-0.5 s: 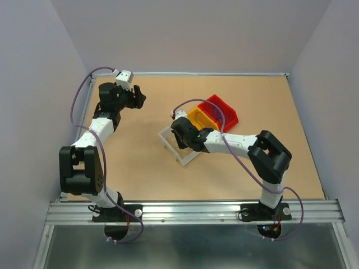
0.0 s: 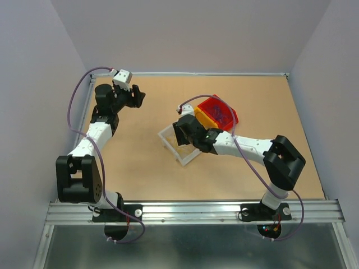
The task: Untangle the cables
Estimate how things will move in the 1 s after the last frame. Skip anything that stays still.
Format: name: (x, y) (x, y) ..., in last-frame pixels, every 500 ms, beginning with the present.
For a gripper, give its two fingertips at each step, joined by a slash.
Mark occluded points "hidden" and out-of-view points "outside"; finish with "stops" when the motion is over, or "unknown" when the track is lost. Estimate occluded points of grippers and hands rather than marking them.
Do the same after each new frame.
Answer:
robot's left gripper: (134, 90)/(145, 94) (132, 90)/(146, 97) (128, 109)/(145, 120)
robot's right gripper: (178, 136)/(188, 132) (199, 123)/(215, 120) (236, 117)/(252, 117)

